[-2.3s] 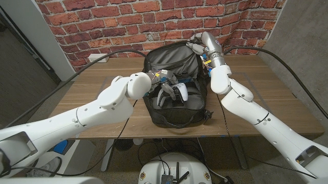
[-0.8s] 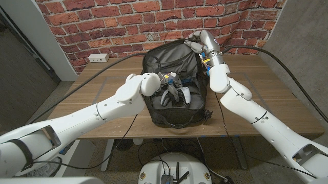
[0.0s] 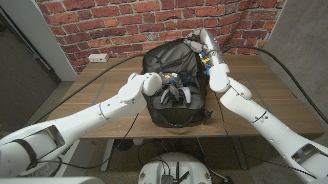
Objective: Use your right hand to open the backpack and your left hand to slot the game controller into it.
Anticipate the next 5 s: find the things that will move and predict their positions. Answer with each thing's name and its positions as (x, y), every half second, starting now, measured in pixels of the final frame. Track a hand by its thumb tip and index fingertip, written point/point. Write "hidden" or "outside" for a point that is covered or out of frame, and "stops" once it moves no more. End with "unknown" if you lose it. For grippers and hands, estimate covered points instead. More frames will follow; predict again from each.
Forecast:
left hand: (178, 100)/(181, 90) (179, 99)/(182, 90) (180, 100)/(184, 89) (181, 101)/(184, 87) (181, 102)/(185, 87) (182, 103)/(185, 87) (180, 102)/(184, 87) (178, 102)/(182, 87) (176, 100)/(180, 86) (173, 99)/(178, 85) (168, 95)/(174, 84)

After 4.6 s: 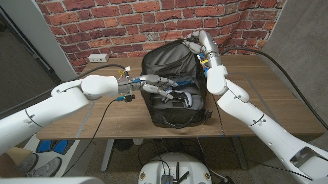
left hand: (172, 98)/(177, 85) (167, 94)/(173, 84) (161, 90)/(167, 82) (156, 90)/(161, 82) (150, 88)/(155, 81) (143, 88)/(147, 80) (136, 87)/(140, 79) (134, 85)/(137, 77) (132, 82)/(134, 75) (131, 80)/(132, 74) (131, 78)/(131, 73)
right hand: (182, 42)/(184, 38) (183, 42)/(184, 38) (183, 42)/(184, 39) (182, 43)/(183, 39) (180, 43)/(182, 39) (180, 43)/(181, 40) (180, 43)/(181, 40) (181, 43)/(182, 40) (181, 44)/(183, 40) (182, 45)/(184, 42) (185, 49)/(186, 45)

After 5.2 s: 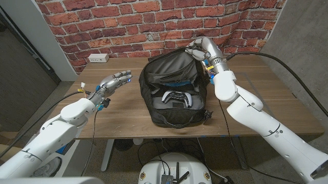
left hand: (131, 77)/(131, 72) (130, 75)/(128, 71) (127, 73)/(124, 70) (123, 71)/(119, 69) (120, 70)/(115, 68) (119, 69)/(115, 67) (120, 68)/(117, 66) (122, 67)/(119, 65) stops
right hand: (186, 50)/(187, 47) (188, 55)/(189, 51) (189, 60)/(190, 57) (191, 67)/(192, 64) (193, 74)/(193, 71) (194, 80)/(194, 77) (194, 84)/(195, 81) (195, 90)/(195, 87) (196, 95)/(196, 91) (197, 99)/(194, 93) (198, 102)/(194, 92)

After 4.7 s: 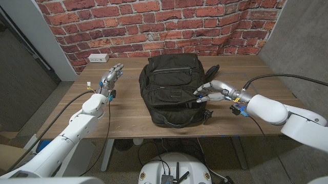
left hand: (123, 65)/(120, 64) (122, 65)/(120, 64) (123, 65)/(120, 63) (123, 65)/(120, 64) (124, 65)/(121, 64) (125, 66)/(122, 64) (126, 67)/(123, 65) (126, 67)/(124, 65) (127, 67)/(125, 65) (129, 66)/(127, 65) (130, 66)/(129, 65)
right hand: (197, 101)/(194, 94) (198, 103)/(194, 91) (200, 99)/(197, 88) (202, 93)/(200, 83) (205, 86)/(204, 77) (208, 78)/(208, 71) (211, 72)/(212, 66) (214, 66)/(214, 61) (216, 62)/(217, 59) (218, 61)/(220, 58) (219, 60)/(223, 59)

